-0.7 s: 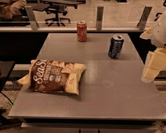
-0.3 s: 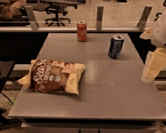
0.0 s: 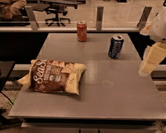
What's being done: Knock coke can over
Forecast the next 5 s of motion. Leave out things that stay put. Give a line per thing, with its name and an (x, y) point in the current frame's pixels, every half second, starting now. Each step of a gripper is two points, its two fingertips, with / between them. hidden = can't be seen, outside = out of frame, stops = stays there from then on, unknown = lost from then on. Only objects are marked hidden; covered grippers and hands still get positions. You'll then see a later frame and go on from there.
robot gripper: (143, 74)/(141, 33) (126, 59)/(130, 33) (108, 43)/(112, 29) (95, 36)/(100, 25) (86, 32)/(91, 24) (80, 32)/(85, 25) (77, 31)/(81, 25) (75, 31)/(79, 25) (75, 30)/(79, 26) (77, 29)/(79, 26) (79, 28)/(80, 25)

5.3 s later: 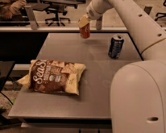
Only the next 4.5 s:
red coke can: (85, 29) (85, 29) (86, 30) (86, 32) (86, 34) (87, 36) (87, 38) (88, 41) (88, 45) (82, 46)
robot gripper: (80, 26)/(81, 24) (80, 27)/(81, 24) (80, 29)/(81, 26) (80, 32)/(81, 28) (81, 34)/(81, 30) (81, 36)/(81, 32) (82, 39)/(82, 35) (83, 42)/(83, 37) (84, 46)/(83, 41) (85, 51)/(84, 42)

